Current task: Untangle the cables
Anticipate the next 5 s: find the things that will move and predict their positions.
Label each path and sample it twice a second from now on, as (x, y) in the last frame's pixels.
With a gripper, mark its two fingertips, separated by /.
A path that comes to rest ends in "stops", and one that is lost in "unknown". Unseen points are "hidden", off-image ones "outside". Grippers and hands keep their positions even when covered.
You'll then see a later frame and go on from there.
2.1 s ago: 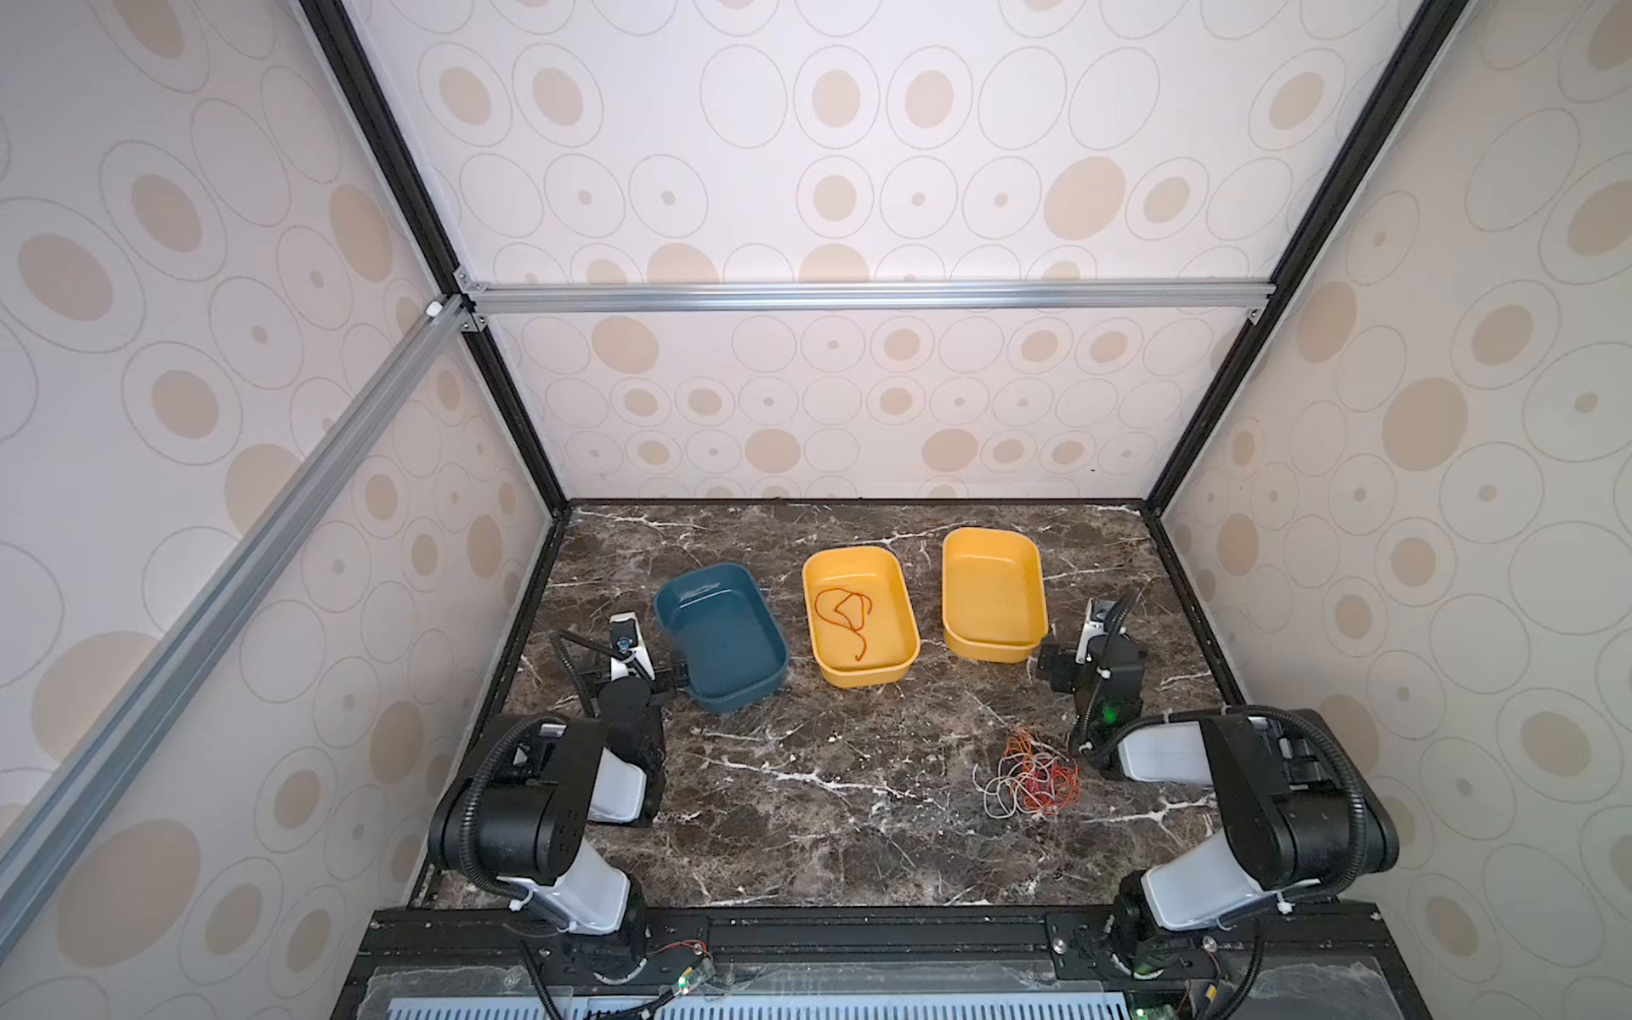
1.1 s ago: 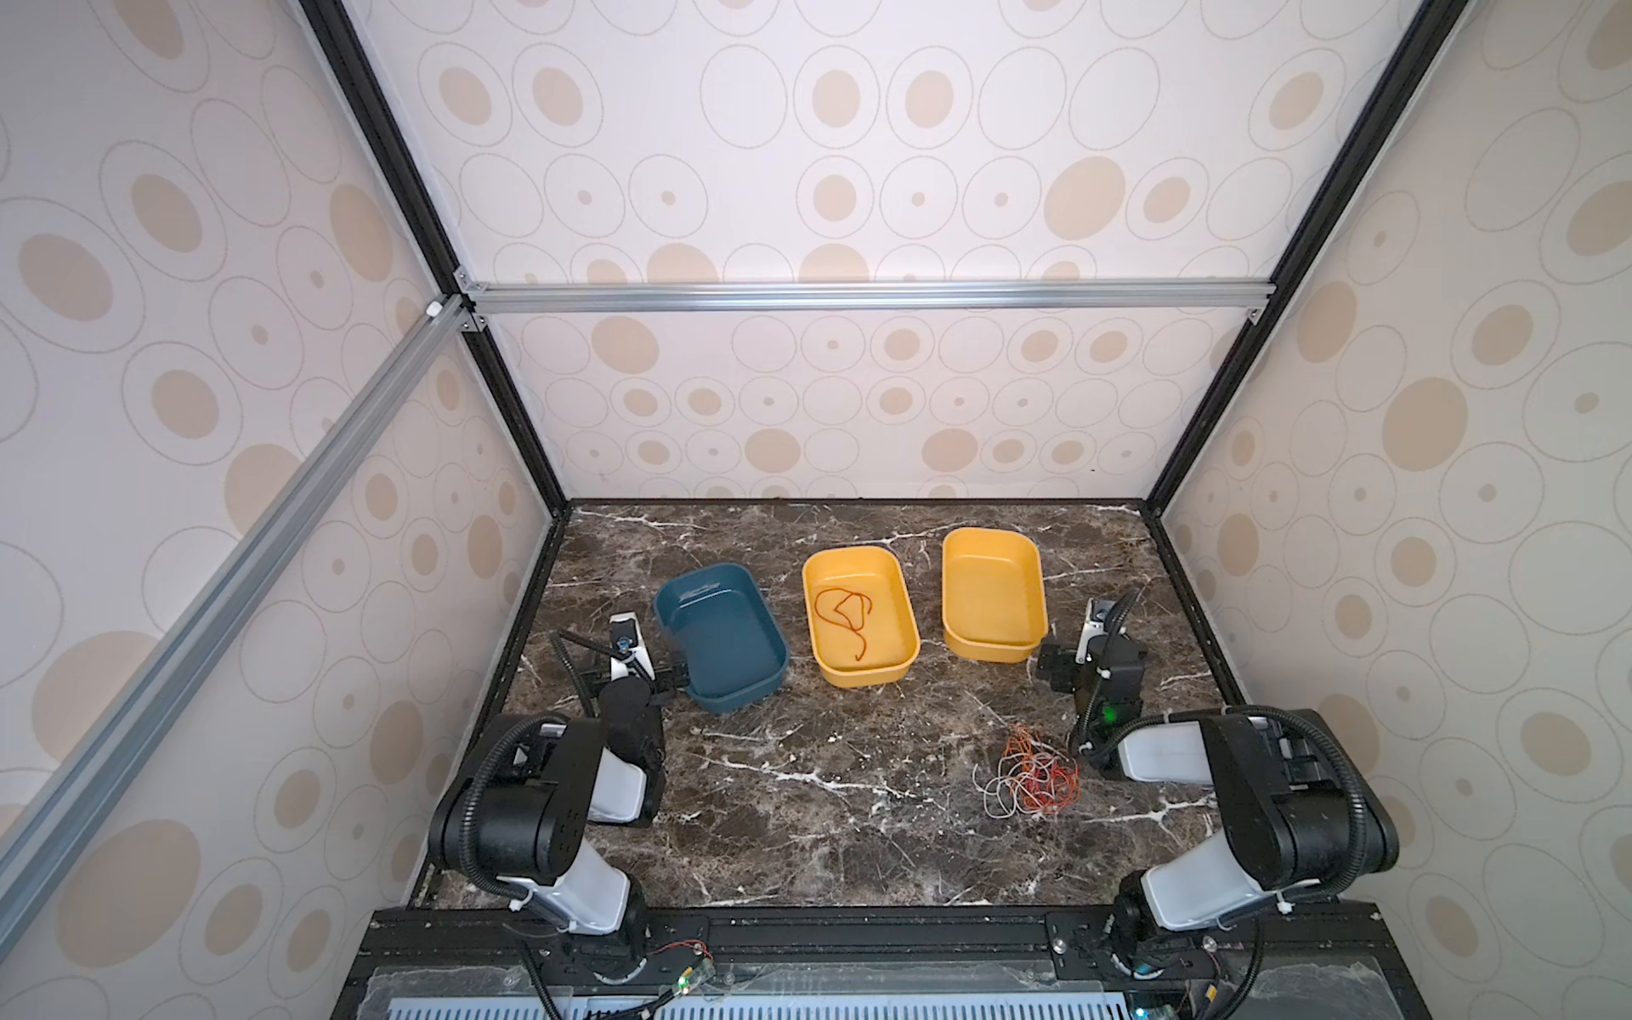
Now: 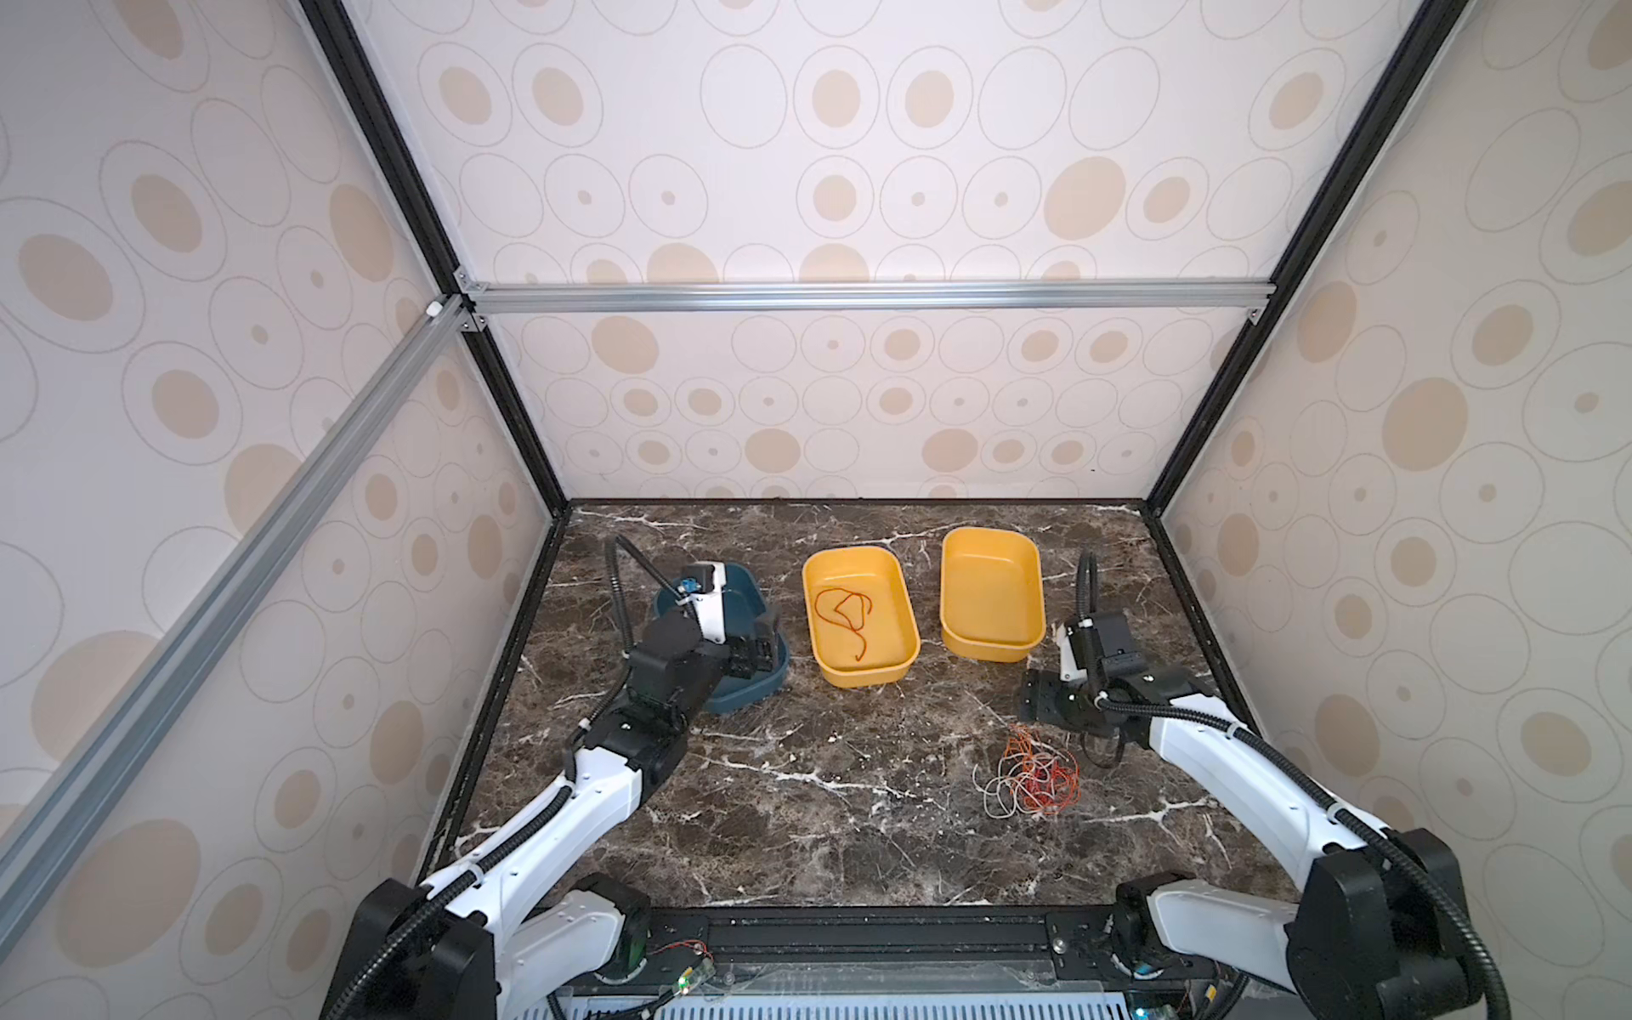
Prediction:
red cable: (1043, 780) (1038, 803) (1017, 796) (985, 778) (964, 768) (954, 770) (952, 775) (954, 773) (952, 773) (945, 779) (946, 762)
orange cable: (1030, 757) (1038, 788) (1017, 778) (979, 744) (964, 731) (955, 729) (952, 732) stops
white cable: (1017, 785) (1010, 803) (984, 796) (957, 775) (936, 766) (926, 768) (928, 772) (925, 771) (921, 769) (919, 772) (925, 752)
white cable: (1012, 790) (1005, 806) (979, 798) (955, 778) (936, 771) (926, 773) (928, 776) (927, 775) (924, 775) (921, 779) (933, 767)
left gripper: (773, 637)/(768, 666) (852, 683)/(836, 717) (864, 701)/(852, 732) (874, 732)/(869, 756) (884, 742)/(879, 771) (889, 740)/(884, 772) (900, 743)/(894, 773) (903, 750)/(900, 768) (900, 742)/(898, 751) (900, 725)/(900, 733) (877, 701)/(878, 708)
right gripper: (1028, 683)/(1028, 711) (1002, 752)/(1010, 775) (992, 747)/(1000, 768) (966, 733)/(971, 746) (952, 730)/(959, 745) (946, 731)/(959, 757) (941, 735)/(956, 762) (943, 733)/(958, 763) (940, 736)/(955, 766) (930, 747)/(945, 776) (945, 749)/(957, 770)

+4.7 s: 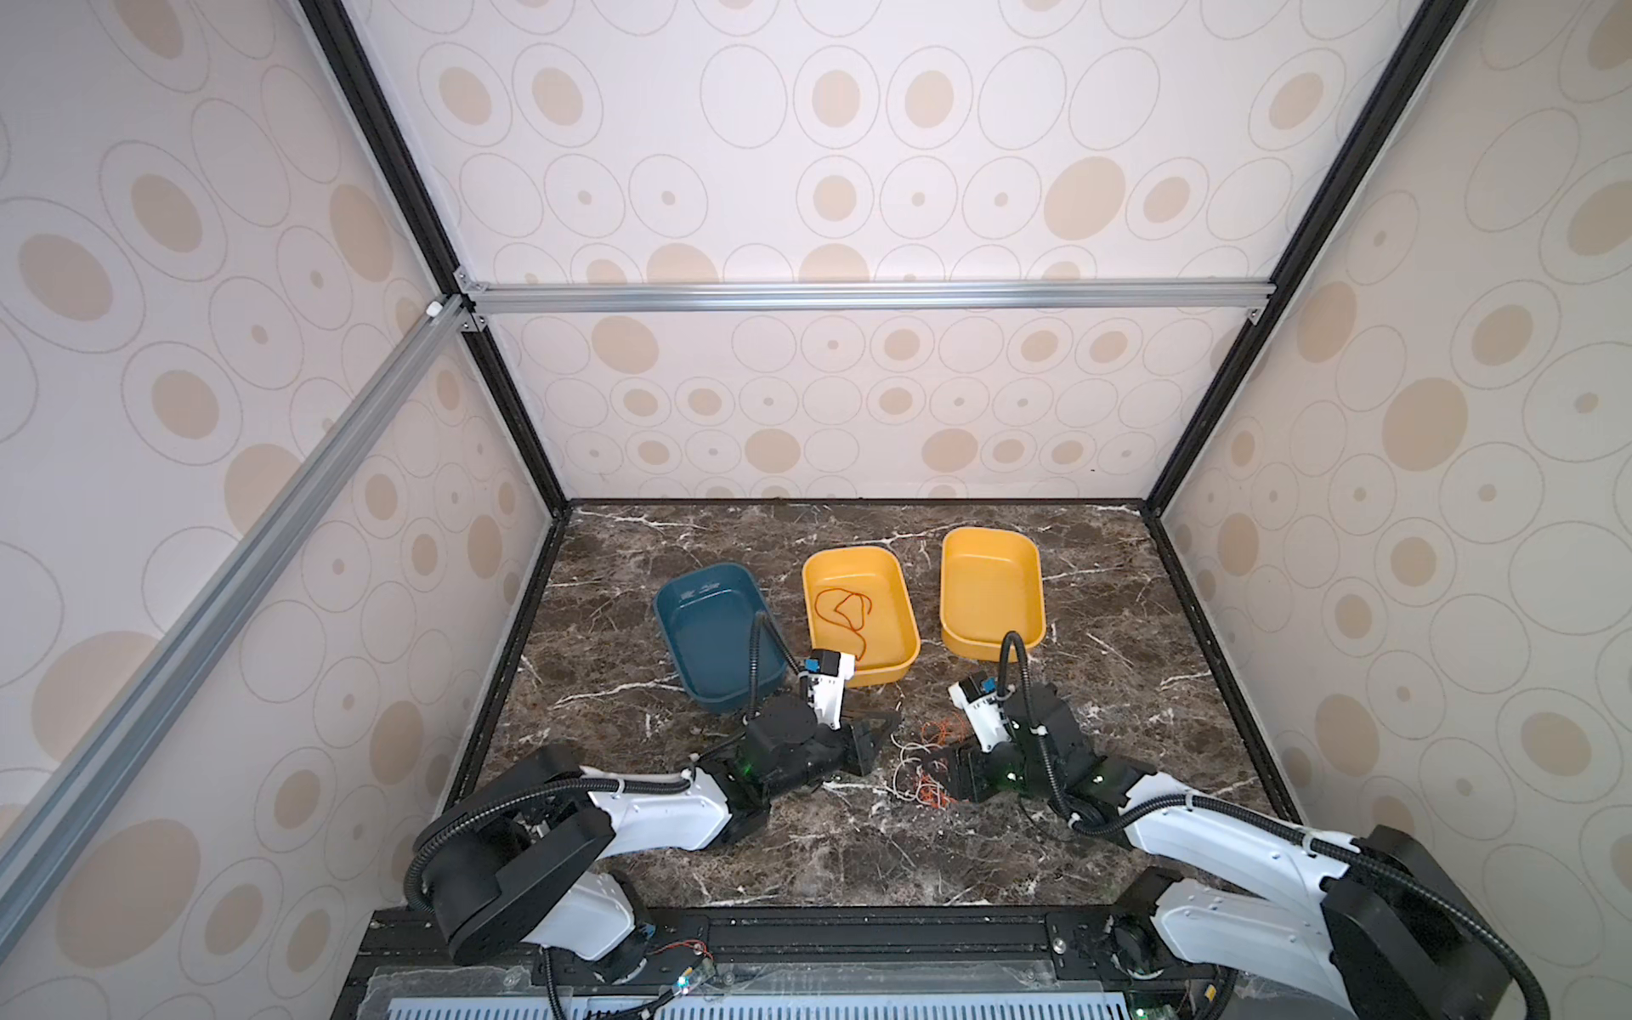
red cable: (943, 780) (948, 750) (959, 719) (935, 721) (911, 723) (890, 723) (887, 718) (894, 717) (895, 723) stops
orange cable: (949, 747) (944, 735) (949, 724) (927, 725) (905, 726) (885, 726) stops
white cable: (918, 770) (930, 739) (954, 722) (934, 722) (914, 722) (897, 718) (905, 706) (921, 700) stops
white cable: (921, 780) (940, 759) (961, 737) (941, 739) (921, 741) (903, 741) stops
left gripper: (900, 719)/(900, 727) (862, 688)/(863, 696) (826, 666)/(829, 673) (835, 664)/(838, 671) (844, 662)/(847, 670) (853, 667)/(854, 680) (854, 709)/(847, 737) (851, 741)/(839, 774) (867, 733)/(859, 764) (879, 725)/(871, 751) (867, 733)/(865, 744)
right gripper: (933, 757)/(949, 783) (953, 744)/(962, 761) (979, 737)/(984, 752) (940, 716)/(948, 733) (901, 695)/(911, 714) (872, 677)/(883, 695) (889, 671)/(894, 680) (900, 667)/(905, 675) (886, 670)/(891, 678) (878, 675)/(883, 683) (894, 672)/(899, 679)

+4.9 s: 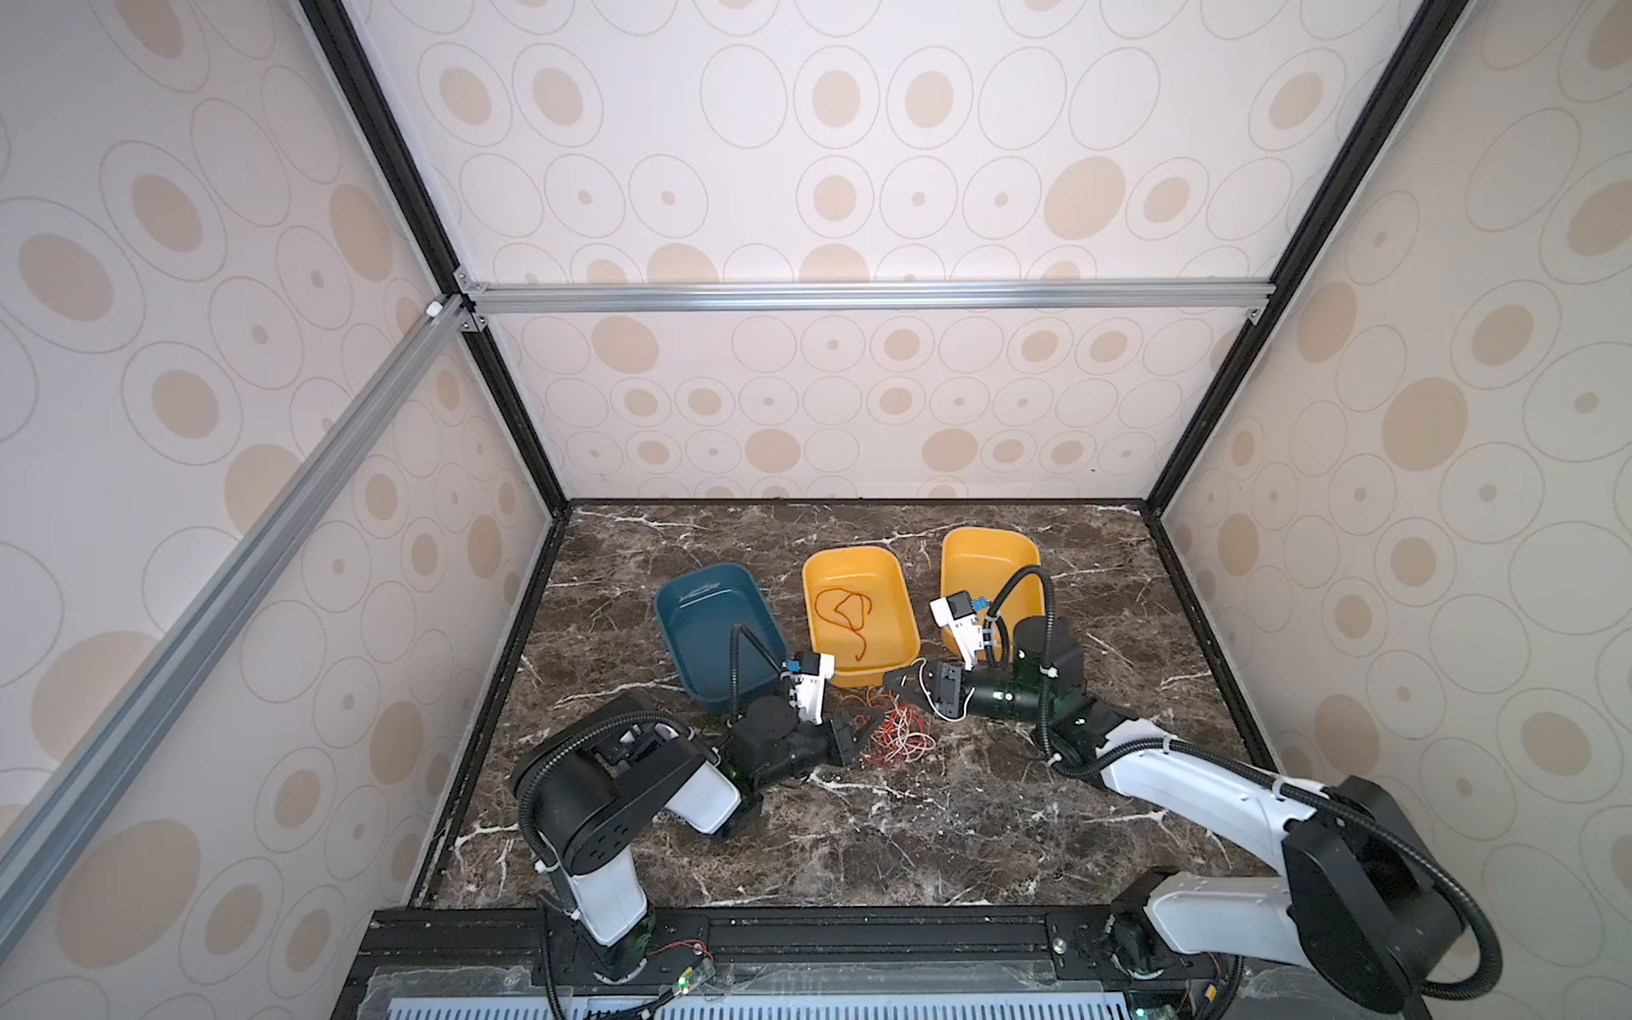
red cable: (893, 734) (901, 730) (909, 725) (932, 725) (953, 727) (949, 727) (958, 728) (963, 729) (961, 727) (916, 729) (871, 731)
orange cable: (880, 724) (876, 725) (873, 727) (844, 728) (826, 731) (879, 739) (913, 755) (932, 764) (928, 762) (897, 771) (866, 779)
white cable: (923, 711) (946, 702) (969, 693) (1006, 703) (1035, 714) (1018, 712) (1014, 708) (1014, 708) (1017, 711) (1007, 721) (997, 730)
white cable: (905, 742) (910, 735) (914, 728) (955, 729) (993, 732) (987, 732) (985, 732) (986, 732) (992, 732) (950, 732) (909, 732)
left gripper: (872, 732)/(870, 742) (848, 740)/(845, 750) (823, 748)/(821, 758) (801, 756)/(798, 766) (793, 757)/(790, 770) (846, 731)/(841, 756) (910, 720)/(905, 750) (946, 718)/(941, 744) (938, 727)/(936, 737) (891, 735)/(888, 745) (843, 743)/(841, 753)
right gripper: (882, 676)/(887, 683) (943, 656)/(946, 664) (1003, 636)/(1006, 644) (1046, 655)/(1048, 664) (1066, 676)/(1069, 686) (1018, 664)/(1021, 674) (993, 663)/(997, 672) (988, 665)/(993, 674) (1010, 671)/(1015, 681) (1038, 692)/(1042, 702) (1065, 712)/(1068, 723)

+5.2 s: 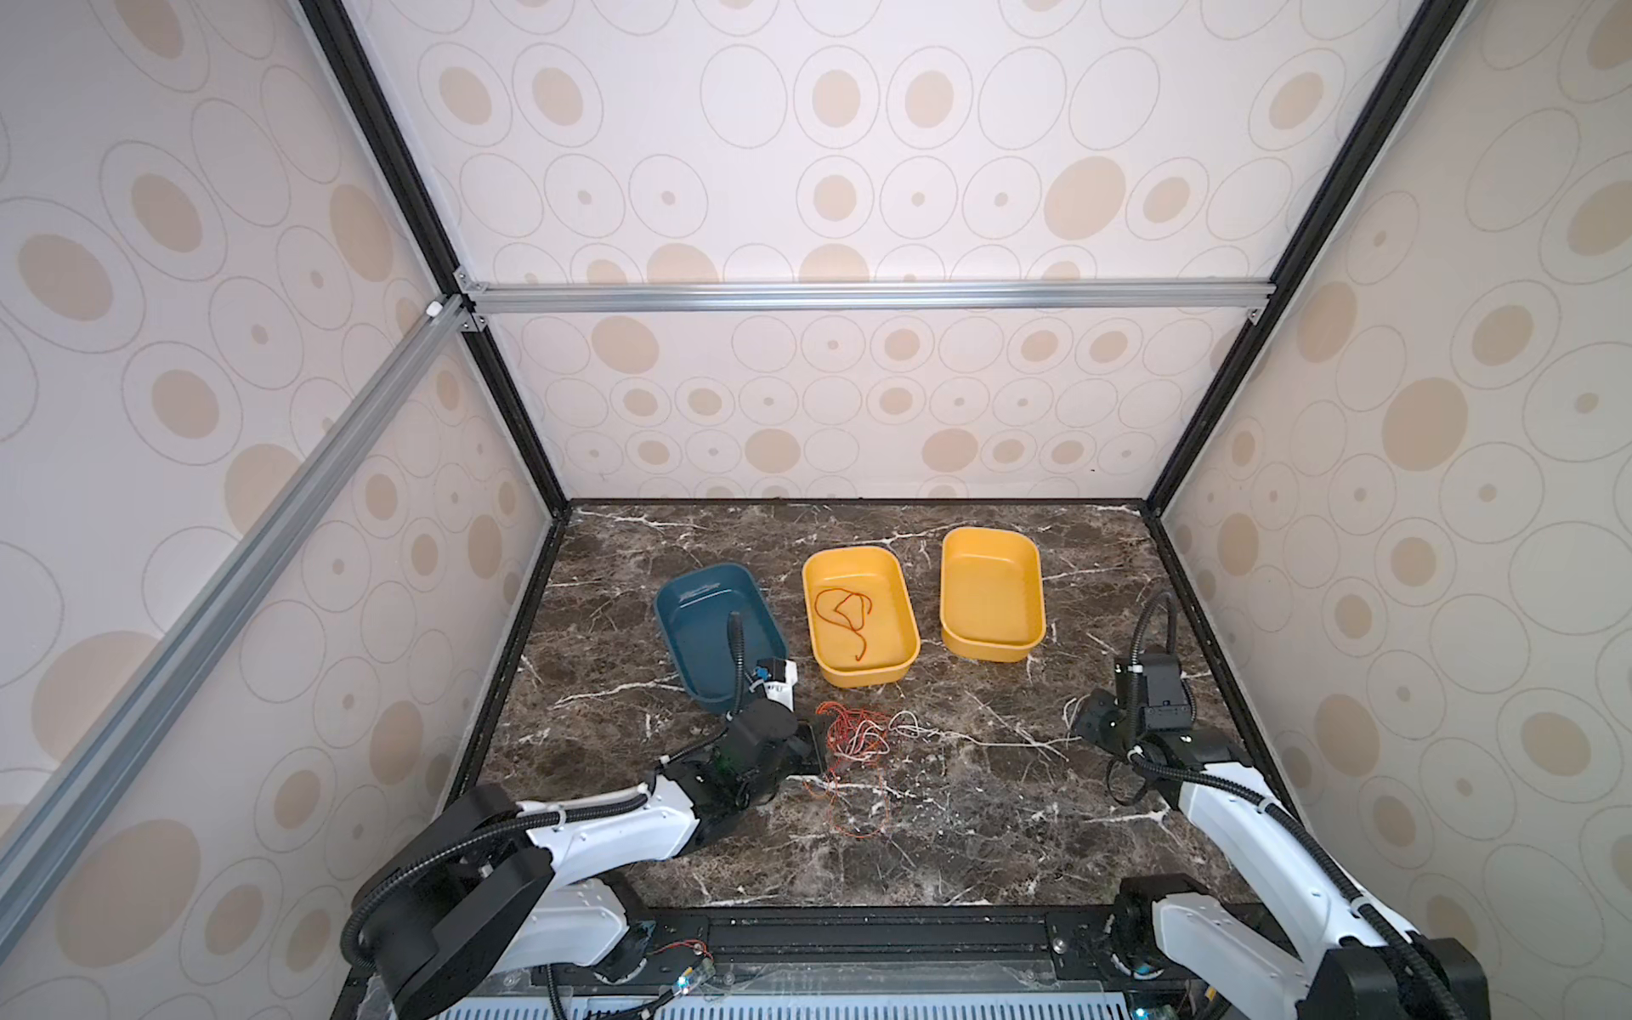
red cable: (854, 737) (814, 746) (793, 753) (808, 760) (818, 760) (814, 765) (807, 772) (799, 768) (786, 772) (790, 768) (799, 760)
orange cable: (854, 778) (831, 774) (803, 784) (778, 793) stops
white cable: (989, 734) (975, 749) (965, 755) (933, 760) (896, 768) (888, 768) (884, 763) (975, 717) (1015, 688) (986, 619) (982, 567)
white cable: (893, 737) (887, 755) (871, 768) (864, 773) (855, 775) (843, 777) (836, 778) (822, 783) (800, 792) stops
left gripper: (824, 747)/(821, 757) (787, 764)/(785, 774) (777, 768)/(774, 779) (808, 732)/(803, 752) (843, 746)/(836, 771) (836, 758)/(830, 775) (827, 767)/(822, 780) (814, 768)/(812, 778) (792, 772)/(789, 783) (797, 769)/(795, 779) (804, 765)/(801, 775)
right gripper: (1071, 717)/(1074, 727) (1089, 722)/(1094, 732) (1077, 723)/(1081, 734) (1043, 711)/(1045, 732) (937, 735)/(947, 758) (923, 757)/(935, 778) (929, 761)/(937, 773) (1007, 717)/(1012, 727) (1041, 697)/(1044, 708) (1020, 622)/(1022, 630) (1008, 542)/(1011, 549)

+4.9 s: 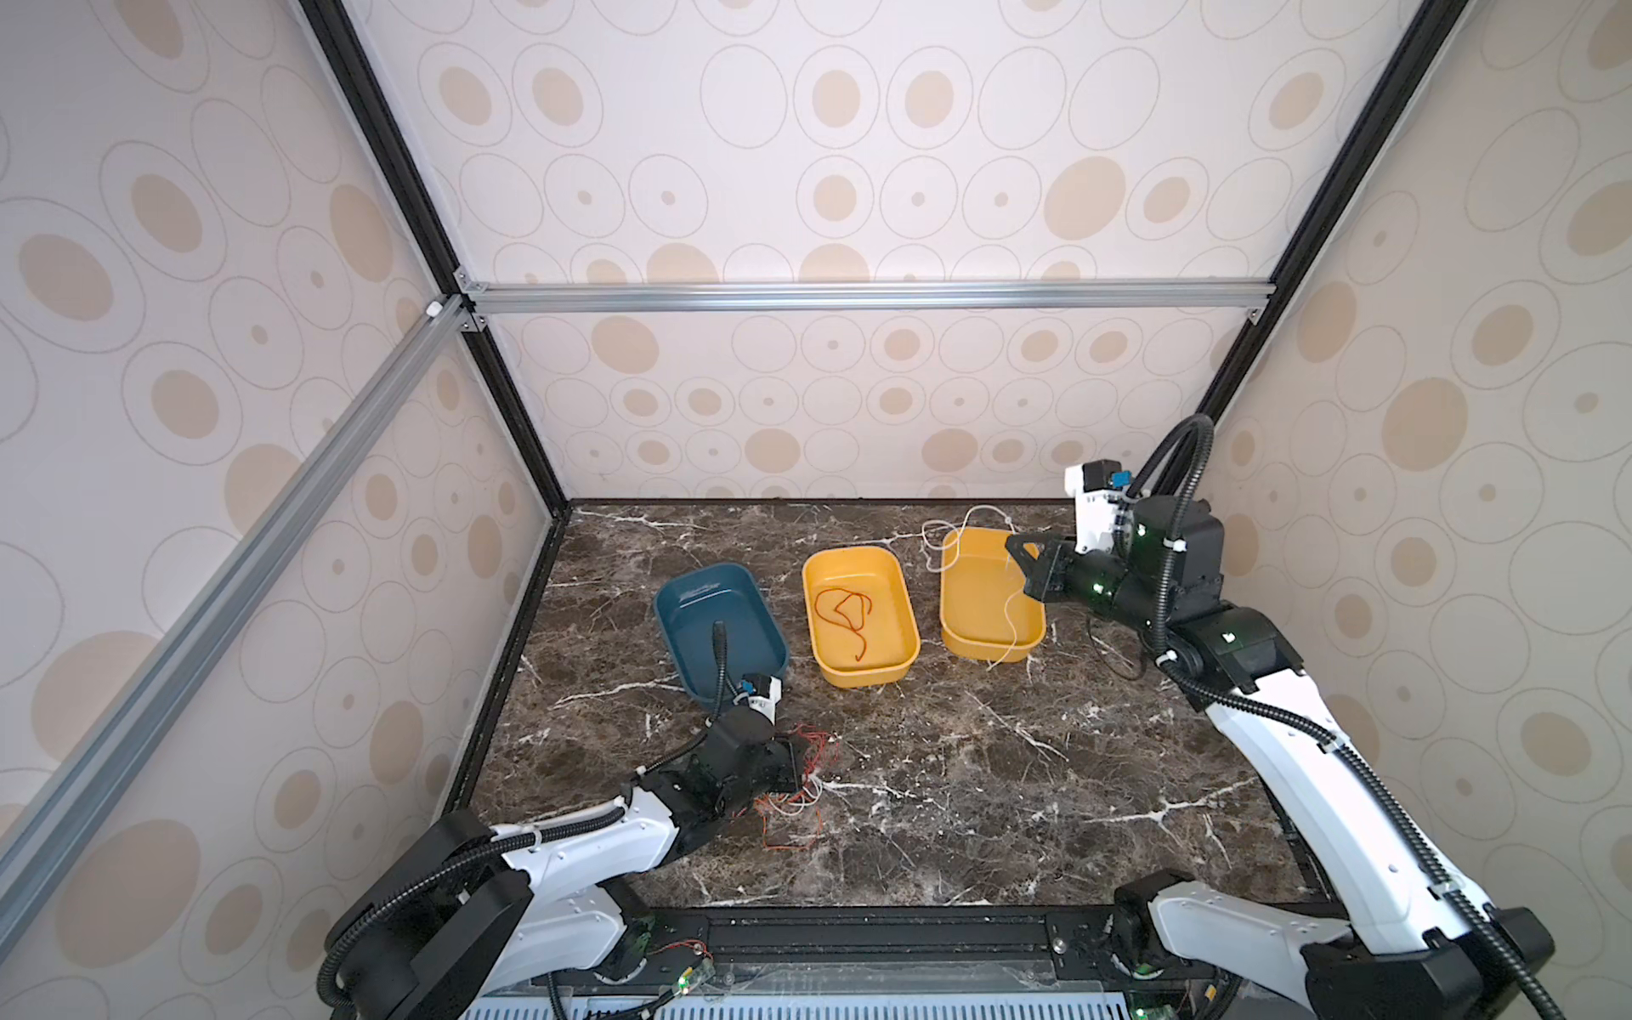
red cable: (798, 760) (801, 761) (805, 762) (807, 762) (811, 762) (827, 757) (850, 757) (843, 766) (834, 770) (840, 769) (849, 768)
orange cable: (780, 803) (785, 800) (789, 797) (791, 796) (793, 796) (802, 790) (821, 782) (824, 777) (821, 774) (834, 761) (854, 742)
white cable: (982, 566) (985, 571) (988, 577) (991, 591) stops
left gripper: (803, 765)/(801, 775) (805, 765)/(803, 775) (807, 765)/(805, 775) (810, 765)/(807, 775) (812, 764)/(810, 774) (829, 754)/(826, 764) (851, 753)/(848, 763) (860, 751)/(857, 761) (857, 750)/(855, 760) (847, 748)/(842, 767) (834, 742)/(826, 773)
right gripper: (1007, 541)/(1010, 548) (1010, 546)/(1013, 554) (1014, 551)/(1016, 559) (1003, 575)/(1008, 585) (999, 586)/(1008, 602) (984, 619)/(994, 641) (941, 689)/(953, 709) (907, 725)/(922, 742) (884, 731)/(898, 751) (879, 727)/(889, 744) (885, 724)/(890, 732)

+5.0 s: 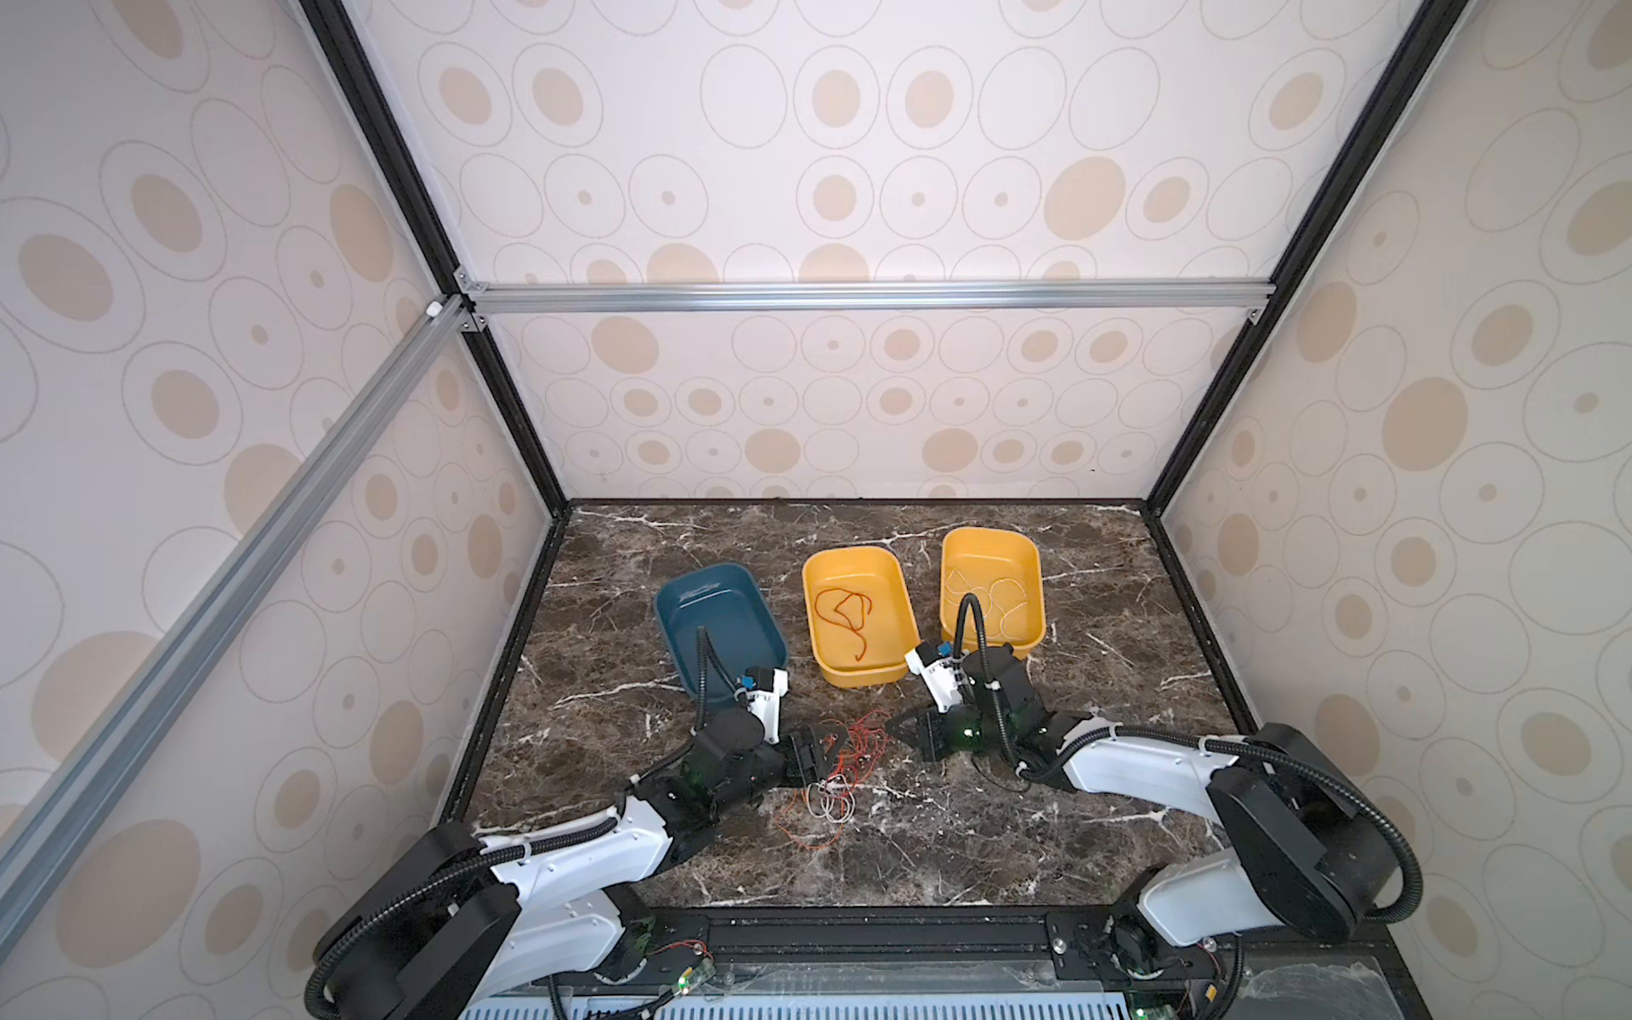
orange cable: (854, 742) (869, 723) (893, 701) (918, 688) (903, 683) (891, 676) (892, 671) (890, 671) (881, 668) (875, 657) (872, 645)
left gripper: (834, 742)/(826, 773) (836, 757)/(830, 779) (830, 762)/(827, 776) (827, 760)/(824, 773) (840, 739)/(836, 764) (866, 710)/(858, 741) (893, 679)/(883, 705) (886, 671)/(882, 681) (871, 686)/(867, 698) (859, 685)/(853, 705) (852, 671)/(844, 699)
right gripper: (885, 724)/(890, 732) (895, 707)/(901, 715) (930, 671)/(935, 679) (961, 659)/(964, 667) (948, 651)/(952, 659) (933, 643)/(937, 651) (924, 638)/(927, 646) (945, 639)/(949, 646) (957, 628)/(959, 636) (960, 600)/(963, 608) (969, 571)/(972, 579)

